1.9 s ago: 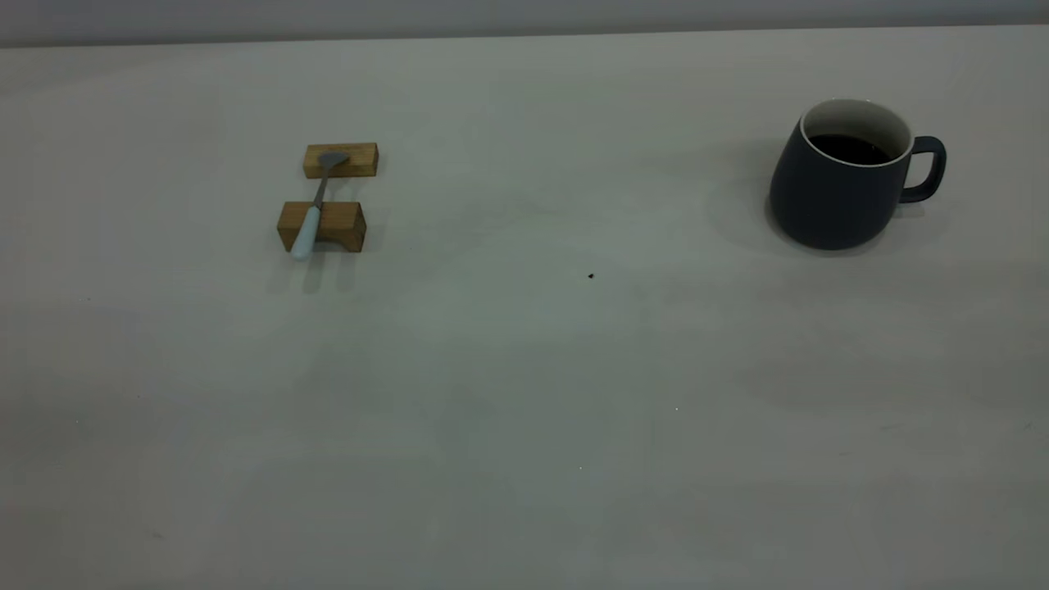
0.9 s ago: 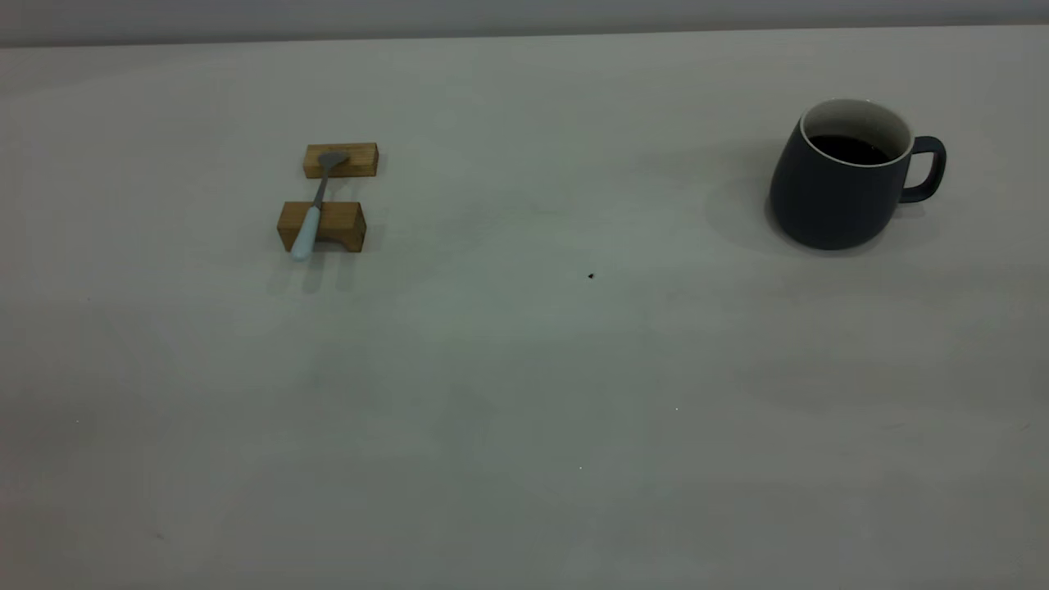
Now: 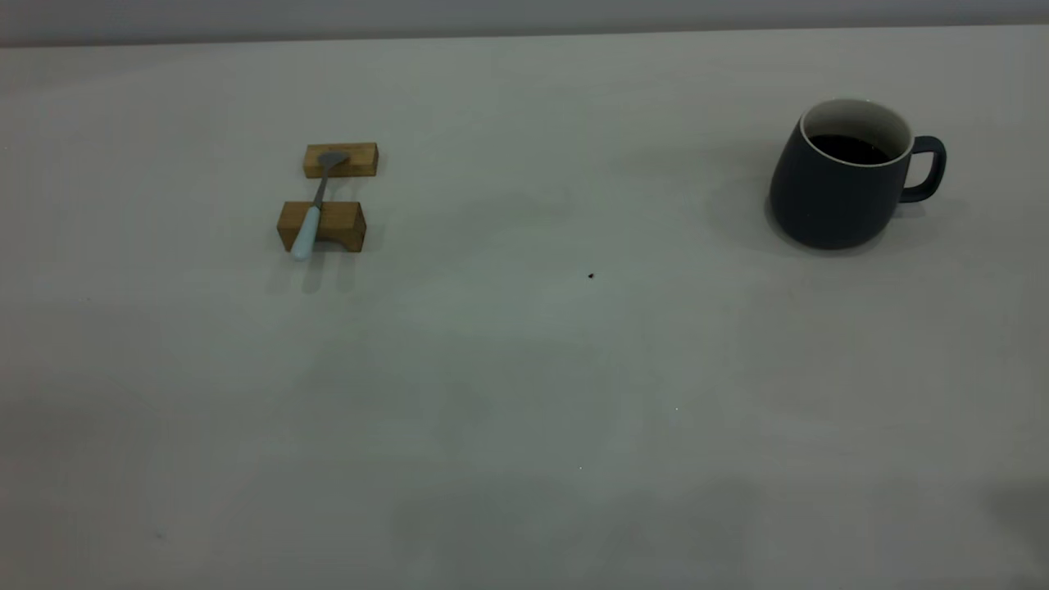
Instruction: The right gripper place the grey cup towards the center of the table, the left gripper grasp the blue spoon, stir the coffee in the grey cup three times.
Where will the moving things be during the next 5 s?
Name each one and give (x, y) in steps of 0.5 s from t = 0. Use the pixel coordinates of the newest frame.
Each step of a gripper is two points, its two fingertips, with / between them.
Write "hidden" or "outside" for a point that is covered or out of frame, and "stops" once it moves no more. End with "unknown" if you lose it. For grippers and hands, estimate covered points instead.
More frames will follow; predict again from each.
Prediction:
dark grey cup of coffee: (849, 174) (849, 174) (849, 174) (849, 174) (849, 174) (753, 181) (633, 206) (585, 217) stops
robot's right gripper: outside outside (1004, 160)/(1027, 94) (958, 180)/(960, 117) (937, 191)/(934, 152) (838, 187)/(836, 172) (677, 223)/(678, 207) (652, 233)/(657, 214) (657, 226)/(679, 161) outside outside

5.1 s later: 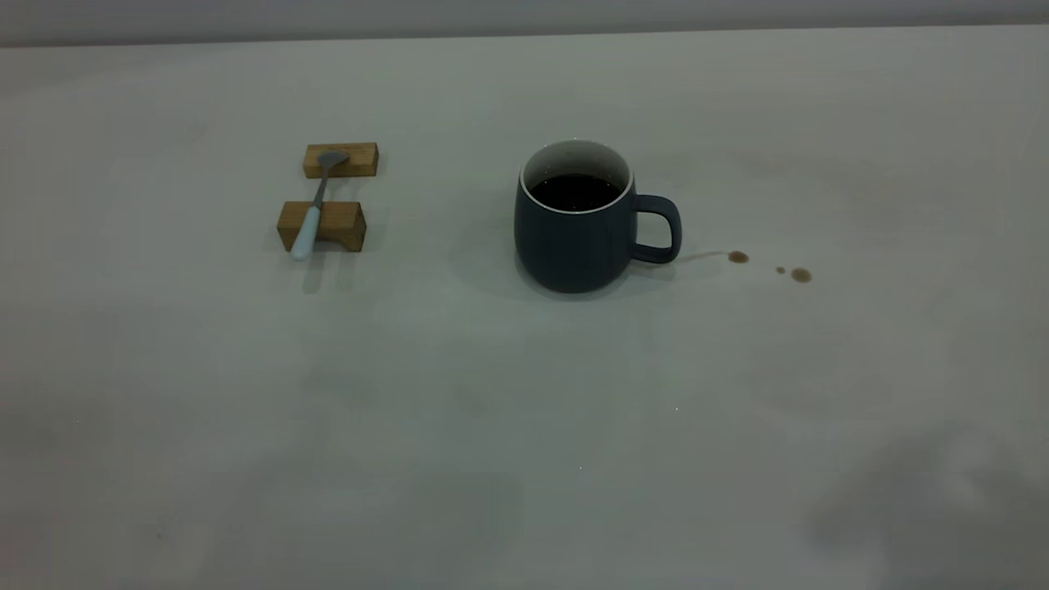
robot's left gripper: outside outside outside outside outside outside outside outside/(69, 88) stops

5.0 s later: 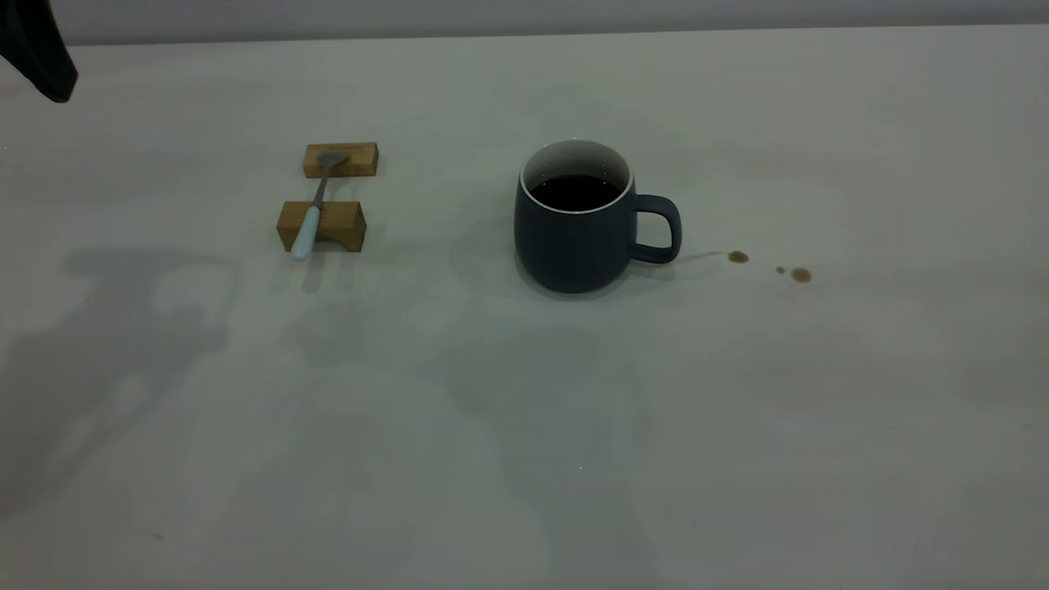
blue-handled spoon: (318, 206) (318, 206) (318, 206) (318, 206) (318, 206) (318, 206) (316, 207) (311, 200) (272, 8) (470, 22) (557, 71)
robot's left gripper: outside/(67, 86) (126, 32)/(218, 42) (116, 34)/(208, 46) (126, 45)/(215, 58) (193, 129)/(274, 137) (249, 211)/(322, 213) (276, 250)/(337, 250) (293, 250)/(313, 250) (300, 20)/(323, 7) outside outside

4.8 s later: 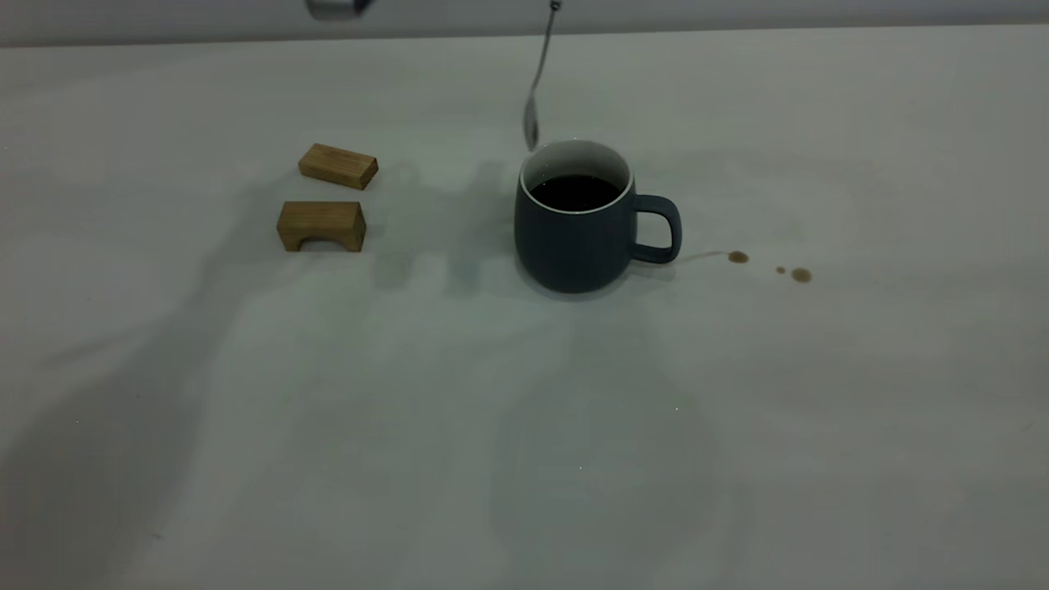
blue-handled spoon: (547, 46) (568, 98) (606, 129) (608, 125) (609, 121) (589, 124) (573, 126) (595, 134) (584, 166) (577, 166) (570, 167)
robot's left gripper: outside (605, 47)/(606, 37) (636, 68)/(636, 56) (622, 105)/(623, 98) (614, 68)/(613, 56) (626, 84)/(628, 76) (592, 54)/(595, 42) (648, 74)/(652, 61) (605, 125)/(610, 115) (592, 95)/(597, 83) (597, 91)/(607, 67)

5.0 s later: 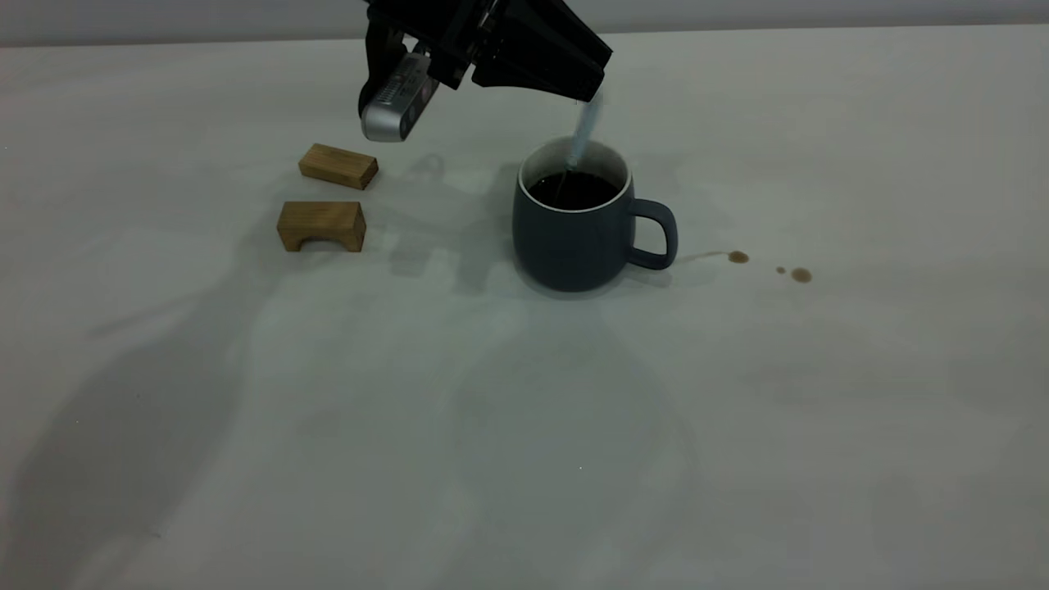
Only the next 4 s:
blue-handled spoon: (570, 167) (589, 171) (608, 175) stops
robot's left gripper: (597, 91)/(607, 67) (530, 35)/outside outside outside outside outside outside outside outside

